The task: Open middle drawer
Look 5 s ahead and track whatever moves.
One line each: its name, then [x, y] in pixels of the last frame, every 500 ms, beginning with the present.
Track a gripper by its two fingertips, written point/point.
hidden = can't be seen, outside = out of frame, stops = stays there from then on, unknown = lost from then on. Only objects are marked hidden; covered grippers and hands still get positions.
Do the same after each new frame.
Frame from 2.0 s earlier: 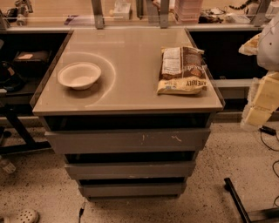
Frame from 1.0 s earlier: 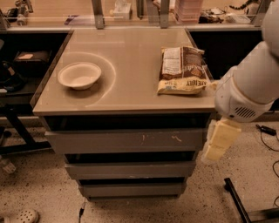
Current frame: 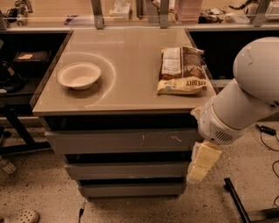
robot gripper: [191, 112]/[191, 181] [178, 139]/[172, 206] [171, 155]/[162, 218] [166, 162]/[155, 221] [161, 166]/[149, 221] [157, 168]/[144, 219] [157, 165]/[144, 212] [158, 161]/[145, 207] [158, 158]/[146, 202] [158, 157]/[145, 199] [156, 158]/[143, 197]

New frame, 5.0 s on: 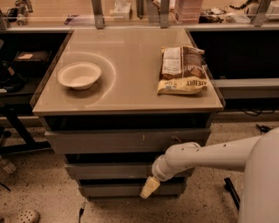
gray drawer: [130, 166] [130, 167] [130, 167] [130, 168] [130, 169] [130, 171] [130, 174] [130, 175] [130, 178] stops
robot gripper: [156, 158]/[143, 197] [155, 160]/[142, 199] [153, 164]/[143, 193] [150, 169]/[144, 184] [149, 172]/[147, 178] [149, 174]/[147, 180] [149, 176]/[146, 182] [150, 177]/[147, 184] [151, 181]/[149, 189] stops

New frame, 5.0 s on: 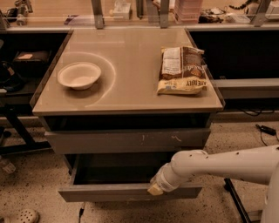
gray drawer: [130, 179] [130, 181] [130, 182] [130, 184] [130, 186] [130, 186] [130, 188] [130, 190] [130, 191] stops
robot gripper: [151, 182]/[148, 190] [152, 187]/[149, 195] [153, 190]/[150, 199] [154, 193]/[151, 203] [154, 196]/[152, 206] [154, 196]/[152, 206] [154, 199]/[152, 210] [156, 204]/[153, 215] [156, 207]/[153, 218] [157, 209]/[154, 220] [157, 210]/[154, 221]

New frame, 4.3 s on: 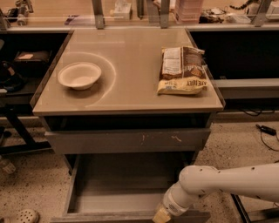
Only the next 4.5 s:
gray drawer: [130, 192] [130, 193] [130, 193] [130, 194] [130, 197] [130, 198] stops
robot gripper: [156, 209]/[154, 220] [157, 210]/[154, 221] [157, 211]/[155, 221] [158, 213]/[155, 221] [159, 218]/[156, 221] outside outside outside outside [165, 205]/[164, 211]

